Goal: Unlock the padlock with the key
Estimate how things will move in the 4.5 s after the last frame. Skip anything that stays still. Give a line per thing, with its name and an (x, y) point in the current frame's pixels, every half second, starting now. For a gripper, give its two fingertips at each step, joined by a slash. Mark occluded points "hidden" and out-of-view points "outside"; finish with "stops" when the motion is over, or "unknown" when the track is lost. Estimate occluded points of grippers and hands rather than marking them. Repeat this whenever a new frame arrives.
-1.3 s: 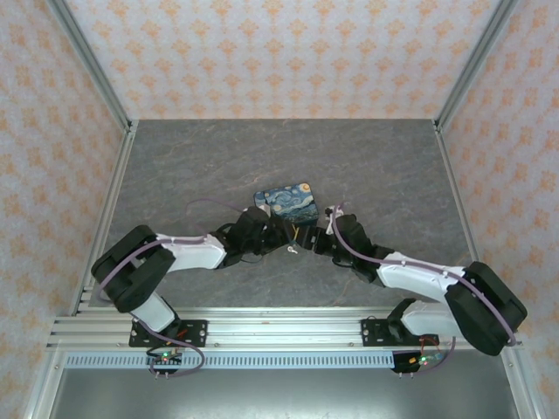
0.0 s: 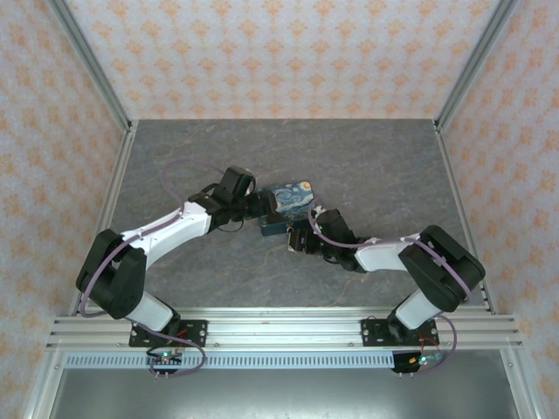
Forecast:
Starry Night patterned box: (287, 208) (287, 208) (289, 209) (291, 209) (293, 207) (299, 197) stops
small blue padlock: (291, 235) (292, 234) (295, 235) (300, 234) (303, 231) (315, 216) (329, 218) (337, 236) stops
small silver keys on ring: (291, 247) (288, 245) (291, 245) (294, 244) (295, 242) (310, 224) (324, 225) (332, 242) stops
robot's left gripper: (251, 209)/(272, 203) (251, 210)/(272, 204) (252, 205)/(275, 202) (256, 213)/(281, 216) (261, 211)/(284, 215) (271, 207)/(291, 210) (270, 206)/(293, 209) (245, 194)/(278, 196) (167, 199)/(203, 195) (147, 203)/(180, 194)
robot's right gripper: (291, 238)/(302, 239) (291, 238)/(294, 239) (297, 239)/(297, 239) (299, 239)/(299, 239) (302, 234)/(302, 234) (315, 218)/(315, 218) (329, 219)/(329, 219) (339, 216)/(357, 233) (393, 191)/(421, 210) (397, 196)/(425, 211)

